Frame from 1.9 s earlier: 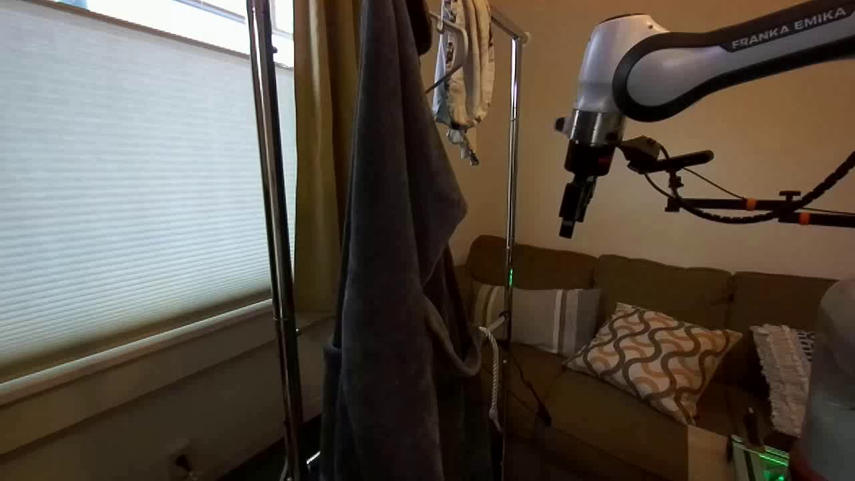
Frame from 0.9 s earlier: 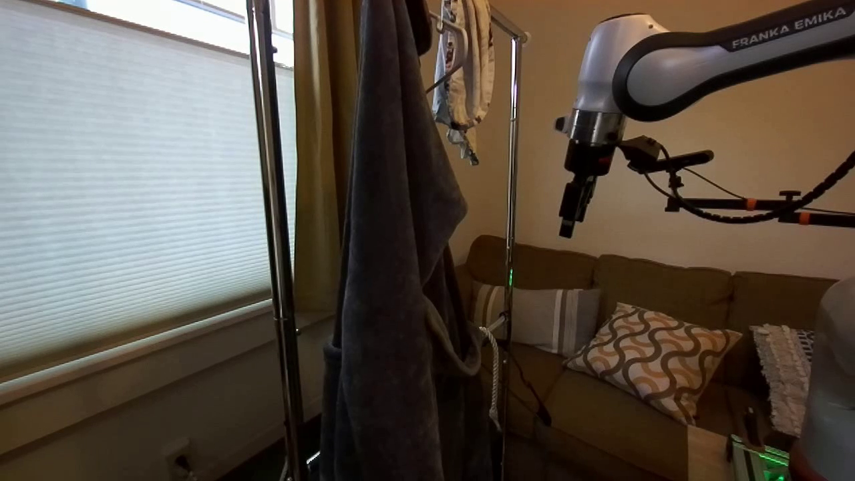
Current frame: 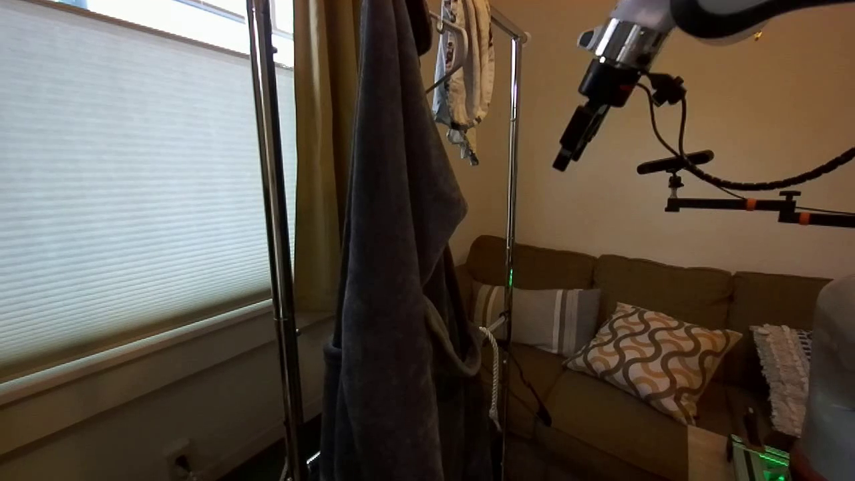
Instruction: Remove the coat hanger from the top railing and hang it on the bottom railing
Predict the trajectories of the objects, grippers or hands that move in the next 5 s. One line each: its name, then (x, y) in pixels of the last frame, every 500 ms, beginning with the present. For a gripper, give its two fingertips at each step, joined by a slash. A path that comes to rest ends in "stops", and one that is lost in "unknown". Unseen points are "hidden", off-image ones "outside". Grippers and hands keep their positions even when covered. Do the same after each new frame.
white plastic coat hanger: (445, 51) (445, 51) (445, 51) (445, 51) (445, 51) (455, 48) (465, 45) (480, 80) (498, 139) (537, 222) (590, 321)
gripper: (571, 160)/(559, 171) (573, 108)/(560, 110) (510, 50)/(491, 34) (487, 14)/outside (438, 50)/(408, 27) (459, 40)/(448, 37) (476, 45)/(472, 45) (487, 19)/(483, 18) (519, 104)/(515, 104) (541, 224)/(538, 225) (603, 308)/(601, 309)

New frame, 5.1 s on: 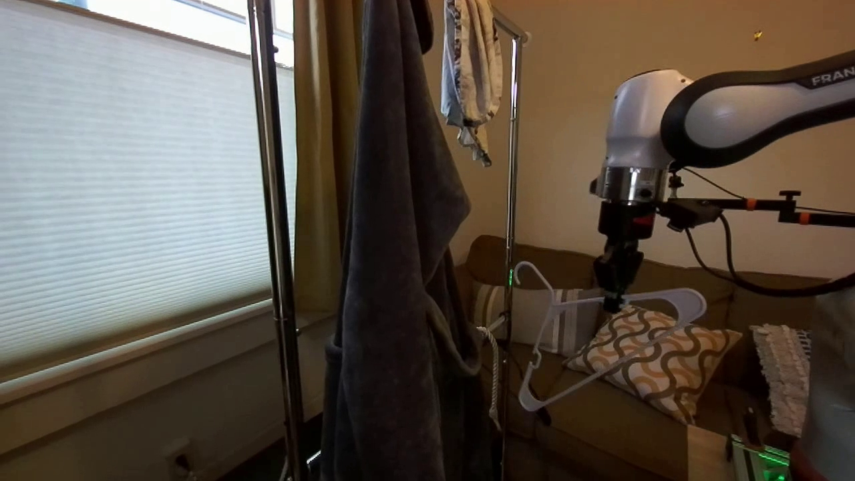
white plastic coat hanger: (597, 334) (609, 340) (600, 330) (592, 345) (585, 360) (574, 361) (564, 354) (547, 344) (538, 362) (530, 357) (526, 372)
gripper: (612, 311)/(611, 312) (623, 315)/(621, 316) (620, 310)/(618, 310) (615, 321)/(613, 321) (605, 339)/(603, 339) (590, 342)/(588, 343) (583, 333)/(581, 334) (559, 322)/(557, 323) (556, 342)/(554, 343) (544, 332)/(543, 333) (546, 346)/(545, 347)

